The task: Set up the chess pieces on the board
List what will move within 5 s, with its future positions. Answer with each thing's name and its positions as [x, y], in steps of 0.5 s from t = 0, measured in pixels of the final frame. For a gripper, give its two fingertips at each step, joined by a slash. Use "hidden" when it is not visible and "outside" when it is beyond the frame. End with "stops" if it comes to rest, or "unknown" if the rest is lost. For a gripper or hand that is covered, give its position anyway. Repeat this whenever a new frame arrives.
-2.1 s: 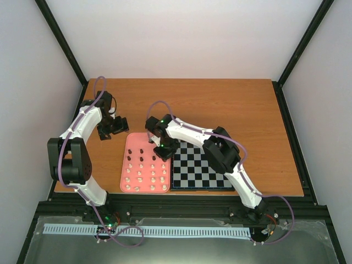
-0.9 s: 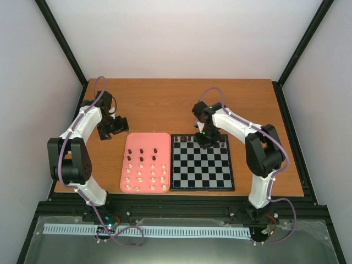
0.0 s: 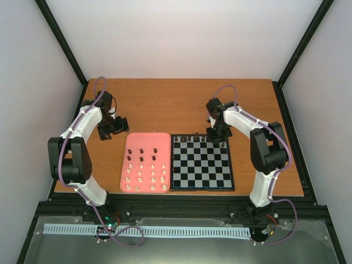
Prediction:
robot's right gripper: [216, 143]/[217, 142] [216, 144]/[218, 143] [216, 145]/[218, 145] [215, 147]/[218, 146] [213, 139]/[219, 138] [168, 134]/[176, 130] [153, 146]/[160, 142] [152, 155]/[158, 151] [154, 154]/[158, 151] [155, 152]/[157, 151] [168, 147]/[169, 146]

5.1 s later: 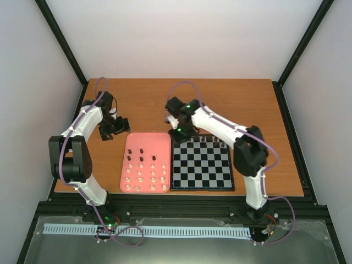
robot's right gripper: [177, 144]/[178, 143] [205, 145]/[207, 145] [210, 143]/[212, 143] [210, 143]/[211, 143] [210, 145]/[211, 145] [208, 146]/[212, 146] [203, 141]/[209, 140] [163, 144]/[170, 139] [149, 159]/[155, 153] [152, 161]/[156, 158] [155, 158]/[155, 157]

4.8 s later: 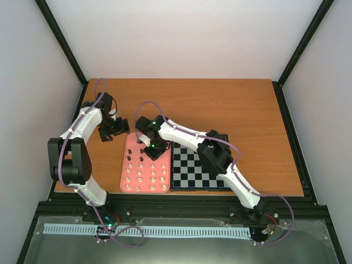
robot's right gripper: [153, 160]/[155, 158] [162, 153]/[163, 152] [196, 148]/[197, 147] [201, 145]/[202, 144] [204, 144]/[205, 144] [204, 145]/[205, 145] [203, 145]/[205, 145] [199, 144]/[206, 141] [175, 132]/[184, 128] [141, 144]/[148, 140] [139, 152]/[145, 148]

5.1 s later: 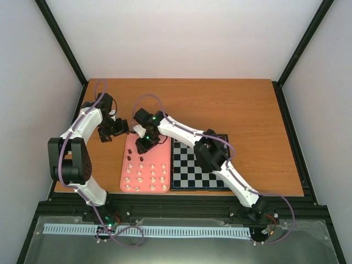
robot's right gripper: [139, 154]/[145, 150] [141, 153]/[143, 152] [145, 150]/[146, 149] [181, 142]/[182, 141] [195, 143]/[196, 143] [196, 144]/[197, 143] [196, 146]/[197, 145] [194, 146]/[199, 144] [173, 135]/[181, 130] [140, 154]/[148, 146] [140, 161]/[146, 155]

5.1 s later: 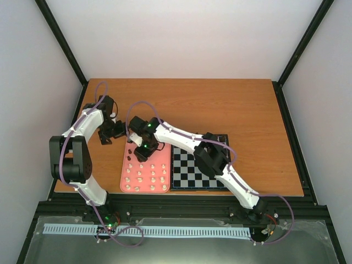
robot's left gripper: [112, 143]/[128, 136] [111, 144]/[127, 137] [110, 144]/[127, 138] [110, 145]/[127, 138] [110, 145]/[127, 138] [110, 145]/[127, 139] [110, 145]/[127, 138] [110, 145]/[127, 138] [110, 145]/[127, 139] [103, 152]/[118, 141] [104, 154]/[116, 141]
robot's right gripper: [140, 162]/[146, 155] [141, 159]/[142, 158] [149, 152]/[150, 151] [185, 145]/[187, 144] [189, 143]/[190, 142] [189, 144]/[191, 144] [190, 144]/[191, 144] [188, 146]/[193, 144] [168, 135]/[175, 130] [134, 145]/[140, 140] [127, 151]/[133, 147]

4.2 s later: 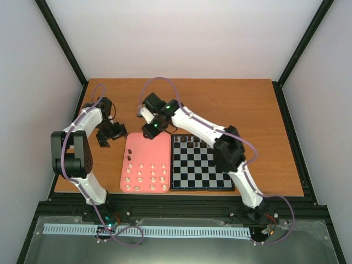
dark chess pawn: [130, 151] hidden hidden hidden hidden hidden hidden hidden hidden hidden [184, 145]
robot's left gripper: [109, 146]/[125, 138] [102, 155]/[115, 143] [105, 156]/[117, 142] stops
robot's right gripper: [145, 137]/[151, 132] [128, 148]/[133, 143] [128, 153]/[133, 149] [128, 153]/[131, 151] [131, 151]/[132, 150] [160, 139]/[161, 138] [184, 144]/[185, 143] [183, 145]/[184, 144] [183, 144]/[184, 144] [182, 145]/[185, 143] [174, 138]/[181, 134]

